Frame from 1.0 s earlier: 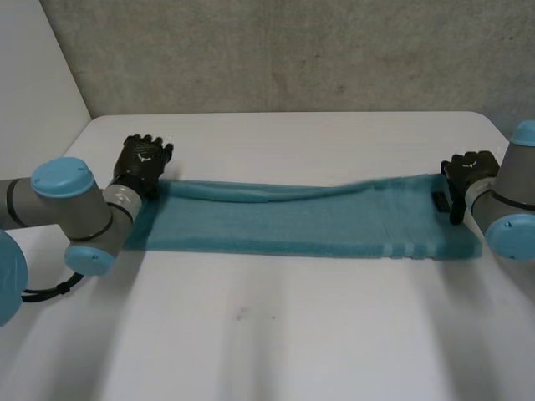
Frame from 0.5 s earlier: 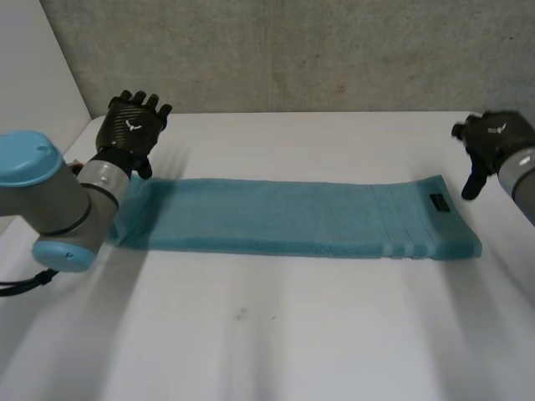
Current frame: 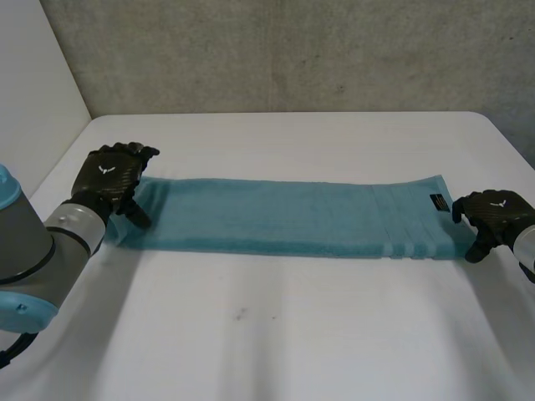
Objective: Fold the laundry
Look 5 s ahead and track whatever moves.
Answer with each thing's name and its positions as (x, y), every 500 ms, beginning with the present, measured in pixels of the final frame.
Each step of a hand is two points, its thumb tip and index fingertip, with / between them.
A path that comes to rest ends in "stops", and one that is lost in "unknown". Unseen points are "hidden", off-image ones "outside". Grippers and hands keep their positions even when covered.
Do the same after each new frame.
teal towel: (300, 218) (334, 221) (372, 231) (366, 230) (371, 230) (369, 227) (375, 234) (333, 237) (325, 237) stops
left robot hand: (146, 224)/(157, 152) (142, 221)/(154, 147) (171, 226)/(187, 148) (227, 243)/(244, 166) (223, 244)/(230, 176) (188, 235)/(193, 164) (193, 243)/(208, 168) (174, 239)/(187, 161) (214, 204)/(226, 121) (250, 250)/(265, 176) (214, 246)/(232, 164)
right robot hand: (471, 258)/(456, 219) outside outside (487, 185)/(473, 146) outside outside outside (235, 265)/(208, 233) (349, 214)/(328, 143) (404, 267)/(389, 221) (380, 198)/(364, 160)

